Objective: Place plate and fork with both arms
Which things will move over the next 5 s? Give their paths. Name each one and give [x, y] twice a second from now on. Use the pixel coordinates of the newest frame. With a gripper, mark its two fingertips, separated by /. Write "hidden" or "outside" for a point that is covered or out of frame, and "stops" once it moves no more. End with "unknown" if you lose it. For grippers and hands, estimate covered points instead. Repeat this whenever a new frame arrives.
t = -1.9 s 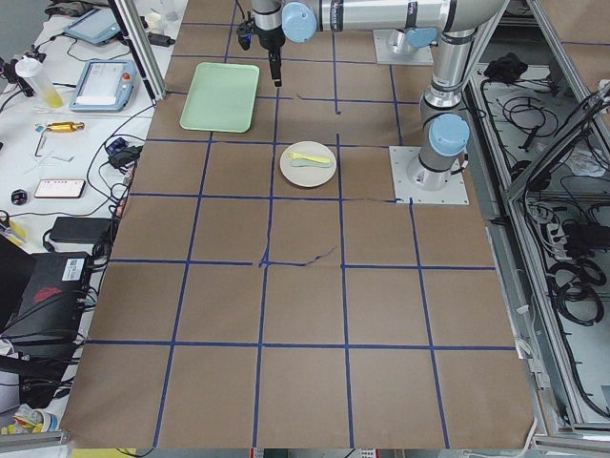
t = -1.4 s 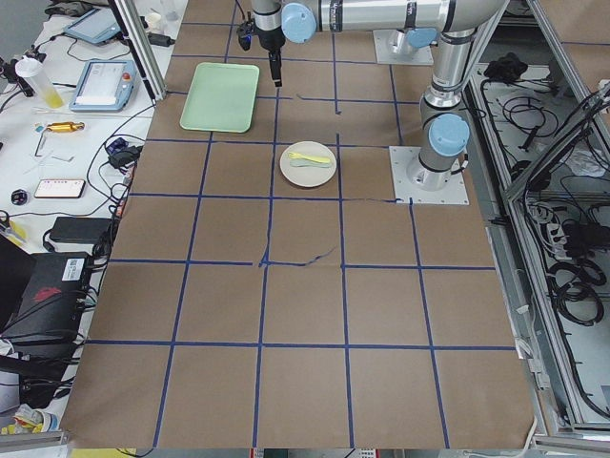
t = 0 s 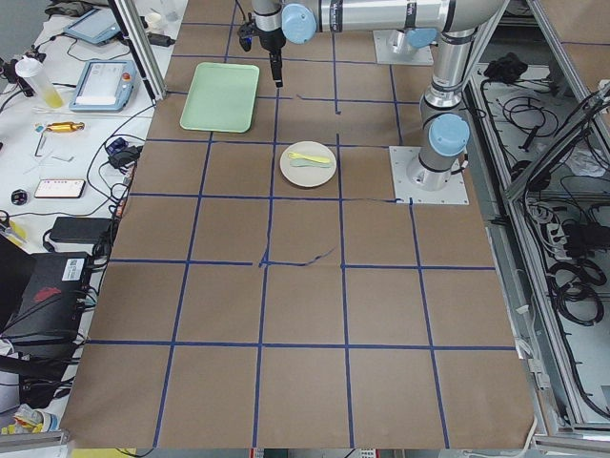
white round plate: [308, 164] [308, 164] [308, 164] [308, 164] [308, 164] [308, 164] [308, 164] [308, 164] [307, 164] [298, 161] [288, 158]
yellow plastic fork: [309, 157] [309, 157] [309, 157] [309, 157] [309, 157] [309, 157] [309, 157] [309, 157] [308, 157] [299, 155] [289, 153]
pale green spoon: [309, 164] [309, 164] [309, 164] [309, 164] [309, 164] [309, 164] [309, 164] [309, 164] [308, 164] [299, 161] [289, 158]
robot's left gripper: [280, 87]/[279, 69] [280, 89]/[279, 71] [278, 98]/[278, 80] [276, 116]/[276, 98] [278, 131]/[278, 112] [282, 154]/[283, 133] [291, 189]/[294, 166] [307, 195]/[308, 172] [312, 194]/[312, 176] [308, 189]/[308, 186] [291, 181]/[291, 180]
robot's right gripper: [292, 6]/outside [293, 6]/outside [295, 11]/outside [295, 13]/outside [295, 13]/outside [296, 14]/[296, 1] [298, 17]/[298, 3] stops

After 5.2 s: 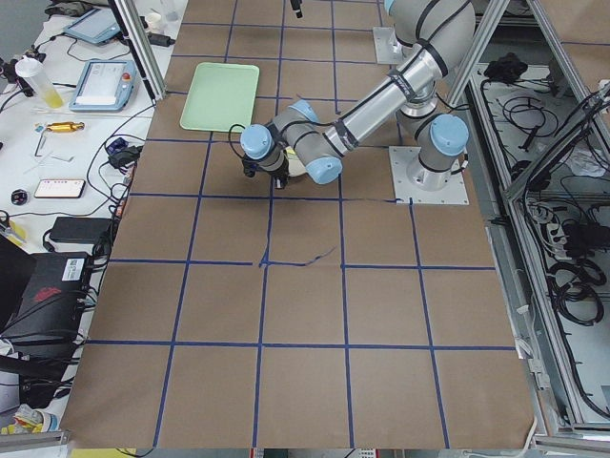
white round plate: [285, 157] [268, 146] [244, 119] [227, 103] [223, 98] stops
yellow plastic fork: [286, 152] [269, 140] [245, 113] [228, 97] [224, 92] stops
pale green spoon: [286, 157] [269, 146] [246, 120] [229, 104] [225, 99] stops
robot's left gripper: [288, 178]/[288, 177] [271, 167]/[271, 165] [246, 135]/[245, 134] [227, 115]/[226, 114] [225, 115]/[225, 114] [227, 112]/[227, 107] [224, 115]/[221, 93] [229, 148]/[231, 126] [239, 164]/[244, 143] [243, 164]/[247, 143] [247, 164]/[252, 143]
robot's right gripper: [300, 18]/[300, 5] [300, 17]/[299, 4] [299, 16]/[299, 3] [300, 17]/[300, 4] [301, 19]/[301, 5] [301, 19]/[300, 5] [282, 23]/[281, 10] [246, 38]/[248, 26] [227, 61]/[230, 53] [223, 76]/[226, 68] [225, 82]/[227, 76]

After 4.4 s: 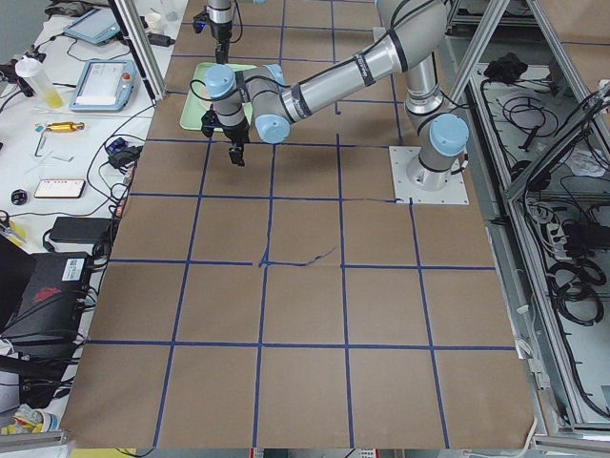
robot's right gripper: [222, 72]/[225, 63] [225, 82]/[227, 74] [229, 85]/[230, 80] [232, 89]/[233, 84] [236, 91]/[237, 87] stops

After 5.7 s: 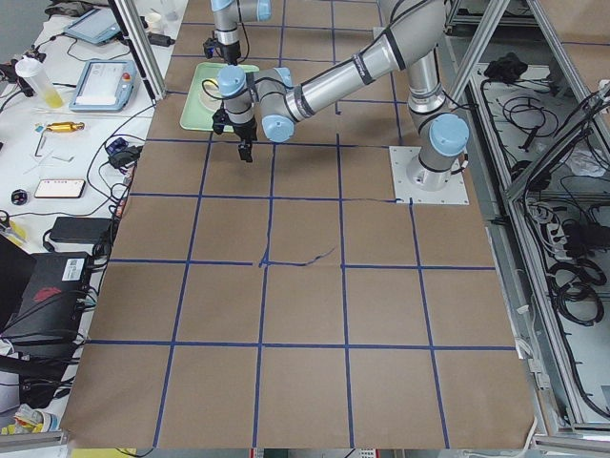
yellow plastic fork: [223, 87] [215, 66] [212, 55] [217, 62] [221, 68] stops
robot's left gripper: [250, 161]/[254, 141] [250, 162]/[254, 142] [250, 162]/[254, 142] [250, 163]/[254, 143] [249, 164]/[253, 144] [248, 166]/[252, 146] [247, 167]/[252, 148] [250, 159]/[255, 141] [267, 140]/[268, 122] [282, 115]/[279, 96] [280, 100]/[278, 82]
robot's right gripper: [236, 89]/[236, 87] [226, 74]/[226, 73] [229, 60]/[229, 59] [237, 70]/[237, 70] [234, 73]/[234, 72] [230, 74]/[230, 74] [231, 70]/[232, 66] [244, 51]/[245, 42] [264, 23]/[263, 11] [277, 5]/outside [285, 5]/outside

